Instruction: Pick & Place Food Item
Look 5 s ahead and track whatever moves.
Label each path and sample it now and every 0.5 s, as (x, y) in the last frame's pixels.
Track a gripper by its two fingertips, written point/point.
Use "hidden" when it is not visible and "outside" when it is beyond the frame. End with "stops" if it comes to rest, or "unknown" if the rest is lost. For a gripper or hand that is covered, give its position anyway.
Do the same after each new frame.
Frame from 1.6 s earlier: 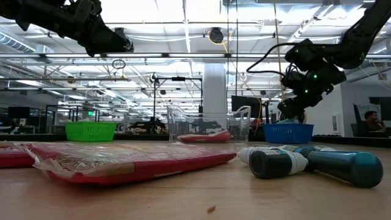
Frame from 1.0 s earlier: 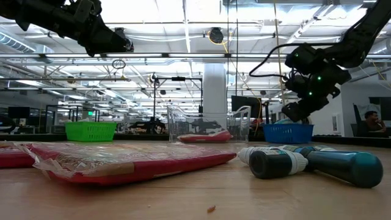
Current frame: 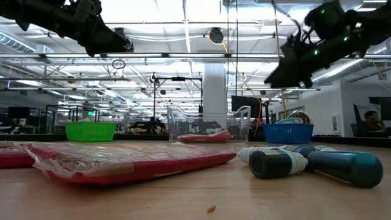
red popcorn packet: (13, 155) (13, 155) (13, 155) (13, 155) (13, 155) (13, 155) (13, 155) (13, 155) (13, 155) (13, 155) (24, 153)
robot's left gripper: (126, 50)/(127, 44) (126, 50)/(127, 44) (126, 50)/(127, 44) (126, 50)/(127, 44) (126, 50)/(127, 44) (129, 40)/(130, 30) (93, 71)/(87, 61) outside outside outside outside
robot's right gripper: (264, 80)/(269, 85) (265, 21)/(259, 32) (248, 47)/(244, 59) (208, 93)/(206, 104) (238, 55)/(232, 69) outside/(257, 11) outside/(266, 1) outside outside stops

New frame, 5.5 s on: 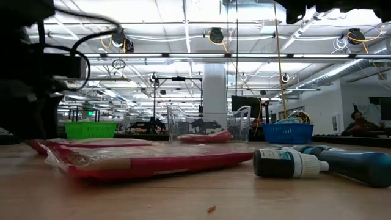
red popcorn packet: (90, 147) (94, 144) (94, 144) (91, 144) (98, 144) (121, 128) (138, 104) (149, 81) (165, 77) (182, 73) (186, 72)
robot's left gripper: (49, 140)/(39, 149) (61, 115)/(57, 120) (49, 135)/(52, 136) (54, 144)/(60, 144) (69, 141)/(69, 141) (81, 130)/(81, 130) (130, 56)/(130, 56) (152, 52)/(152, 52) (172, 39)/(172, 39) (178, 26)/(178, 26) (181, 23)/(181, 23)
robot's right gripper: outside outside outside outside/(263, 2) outside/(262, 9) outside/(262, 9) outside/(256, 7) (227, 34)/(227, 42) (192, 25)/(191, 43) (192, 23)/(190, 40) (192, 22)/(190, 35)

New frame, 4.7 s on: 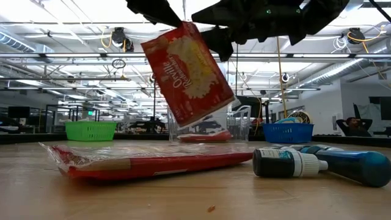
red popcorn packet: (188, 75) (185, 70) (182, 64) (190, 64) (212, 80) (212, 97) (207, 113) (201, 129) (200, 133) stops
robot's left gripper: (180, 25)/(180, 25) (182, 23)/(182, 23) (187, 11)/(187, 10) outside outside (153, 10)/(153, 9) (154, 17)/(154, 17) stops
robot's right gripper: (193, 19)/(190, 38) (192, 26)/(191, 32) (191, 26)/(191, 26) (198, 26)/(198, 26) (216, 56)/(216, 56) (212, 81)/(212, 81) (205, 93)/(206, 92) (198, 90)/(200, 86) (205, 64)/(208, 68) (242, 21)/(238, 34) outside/(262, 7)

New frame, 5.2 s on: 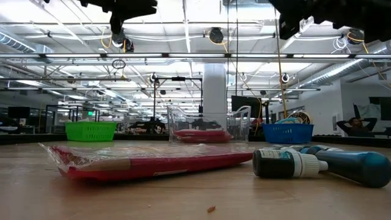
red popcorn packet: (147, 162) (147, 162) (147, 162) (143, 154) (137, 148) (134, 147) (134, 147) (134, 147) (136, 147) (140, 147) (141, 96)
robot's left gripper: (156, 10)/(157, 4) (152, 57)/(142, 39) (129, 119)/(111, 110) (121, 152)/(104, 146) (124, 129)/(117, 129) (90, 124)/(82, 124) (98, 127)/(80, 134) (93, 141)/(71, 153) (103, 145)/(85, 156) (95, 151)/(95, 151) (138, 61)/(138, 61)

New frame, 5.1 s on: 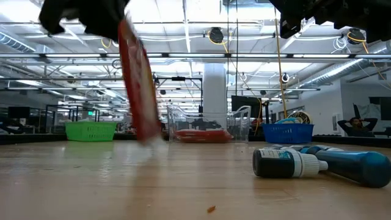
red popcorn packet: (141, 84) (159, 64) (178, 45) (193, 29) (194, 26) (192, 26) (188, 23) (188, 30) (189, 47) (197, 70) (205, 89)
robot's left gripper: (142, 45)/(142, 45) (154, 3)/(154, 3) outside outside outside outside outside outside outside stops
robot's right gripper: outside outside (264, 7)/(255, 21) outside/(226, 16) outside/(188, 0) outside outside outside (191, 10)/(191, 11) (197, 42)/(197, 42) (206, 68)/(206, 68)

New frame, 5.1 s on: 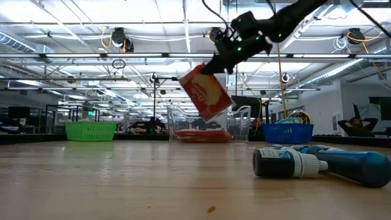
red popcorn packet: (206, 93) (186, 103) (189, 112) (202, 110) (213, 108) (215, 112) (211, 116) (212, 114) (213, 119) (207, 129) (206, 131)
robot's right gripper: (202, 72)/(202, 72) (188, 81)/(188, 82) (193, 92)/(193, 92) (205, 90)/(206, 90) (213, 87)/(213, 87) (221, 92)/(222, 92) (213, 98)/(221, 95) (217, 94)/(224, 97) (229, 102)/(235, 105) (220, 101)/(226, 105) (237, 53)/(239, 60)

